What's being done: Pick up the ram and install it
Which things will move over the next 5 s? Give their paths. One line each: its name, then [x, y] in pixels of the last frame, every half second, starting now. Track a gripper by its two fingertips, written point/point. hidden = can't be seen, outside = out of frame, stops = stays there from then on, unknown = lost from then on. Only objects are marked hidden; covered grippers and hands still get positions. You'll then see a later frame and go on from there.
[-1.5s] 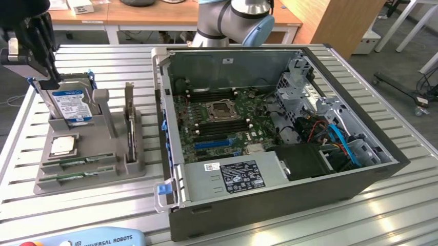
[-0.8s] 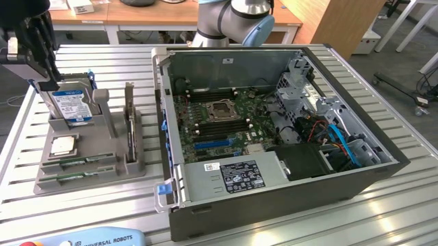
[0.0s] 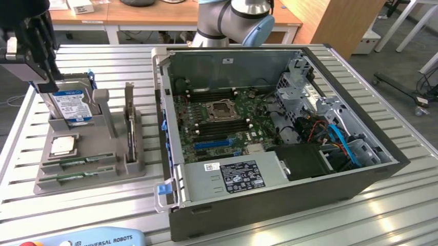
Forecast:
gripper: [54, 79]/[51, 90] [53, 82]/[50, 94] [52, 86]/[48, 98] [50, 90]/[47, 102] [49, 93]/[45, 106] [48, 96]/[44, 109] [47, 96]/[44, 109] [49, 99]/[45, 112] [51, 102]/[47, 115] [52, 105]/[49, 118] [53, 106]/[50, 119]

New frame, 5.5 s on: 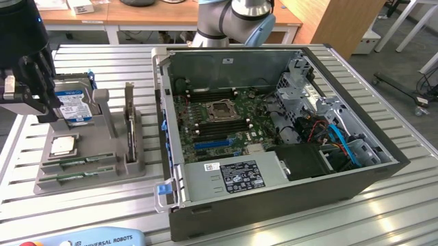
gripper: [53, 107]/[50, 120] [54, 108]/[50, 120] [54, 108]/[51, 121] [55, 110]/[52, 122] [56, 112]/[53, 125] [58, 115]/[55, 127] [59, 117]/[56, 130] [61, 120]/[58, 132] [62, 122]/[59, 134] stops

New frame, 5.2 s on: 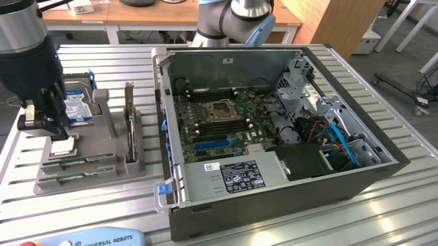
gripper: [64, 125]/[61, 138] [64, 125]/[61, 138] [63, 127]/[61, 140] [63, 129]/[60, 142] [63, 130]/[60, 143] [63, 131]/[60, 144] [64, 133]/[61, 146] [66, 136]/[63, 148] [67, 138]/[64, 151] [69, 142]/[67, 154] [69, 142]/[67, 154]

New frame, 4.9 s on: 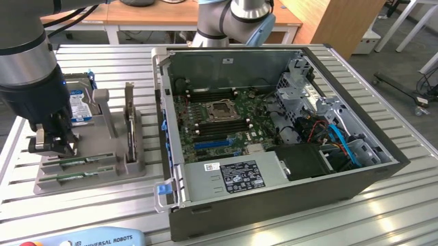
gripper: [69, 142]/[67, 154] [69, 142]/[67, 154] [69, 142]/[67, 155] [70, 144]/[68, 156] [71, 146]/[69, 158] [73, 148]/[71, 160] [73, 149]/[71, 161] [73, 150]/[71, 162] stops

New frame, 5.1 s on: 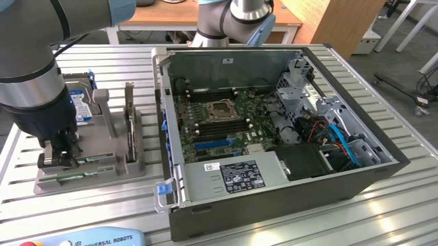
gripper: [74, 154]/[72, 166] [75, 155]/[73, 168] [76, 157]/[74, 169] [77, 158]/[75, 170] [77, 159]/[75, 171] [78, 160]/[76, 172] [77, 161]/[75, 173] [78, 162]/[76, 174] stops

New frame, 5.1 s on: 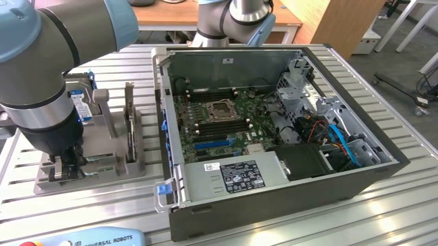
gripper: [80, 165]/[78, 177] [82, 165]/[81, 177] [86, 164]/[84, 176] stops

